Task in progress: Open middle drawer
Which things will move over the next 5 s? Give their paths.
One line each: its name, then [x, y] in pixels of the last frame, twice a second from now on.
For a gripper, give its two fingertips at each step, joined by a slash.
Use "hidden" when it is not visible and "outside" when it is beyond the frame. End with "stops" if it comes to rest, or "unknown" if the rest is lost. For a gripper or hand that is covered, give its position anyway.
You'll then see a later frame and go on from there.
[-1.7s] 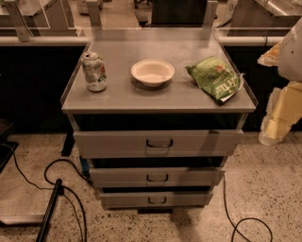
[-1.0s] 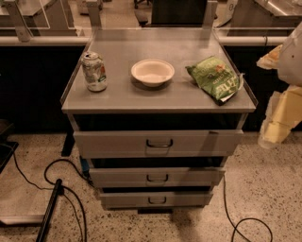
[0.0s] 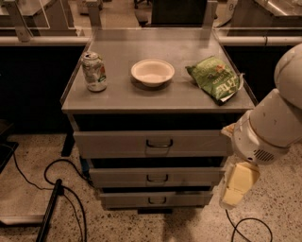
robot gripper: [226, 206]/[223, 131] [220, 220]/[219, 147] [215, 233]/[215, 162] [203, 232]/[206, 172] [197, 230]/[202, 172] [190, 226]/[197, 171] [186, 222]/[195, 170] [183, 221]/[193, 172] [176, 220]/[188, 173] [175, 216]/[186, 171] [173, 211]/[185, 169]

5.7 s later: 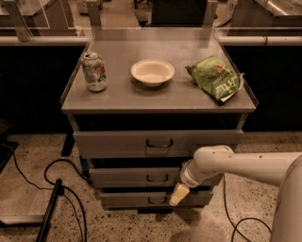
gray drawer with metal handle: [157, 176] [157, 176] [157, 176] [157, 179] [157, 182] [157, 184] [157, 185] [157, 189] [158, 192] stops
robot gripper: [172, 204]/[183, 165] [170, 205]/[181, 165] [169, 206]/[180, 167] [172, 210]/[183, 171] [175, 214]/[187, 175] [176, 217]/[188, 177] [177, 224]/[188, 181] [183, 232]/[192, 189] [191, 240]/[203, 199] [187, 240]/[199, 198] [180, 237]/[192, 196]

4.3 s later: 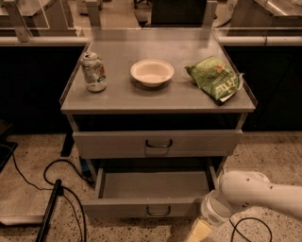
gray drawer with metal handle: [158, 193] [158, 193] [158, 193] [158, 194] [158, 196] [158, 198] [158, 199] [159, 199] stops
robot gripper: [189, 240]/[201, 199] [182, 238]/[194, 197] [178, 239]/[189, 196] [178, 240]/[187, 199] [185, 240]/[190, 203] [192, 240]/[195, 206] [196, 240]/[197, 207] [195, 240]/[196, 206] [185, 240]/[189, 201] [190, 240]/[191, 205] [194, 240]/[193, 208]

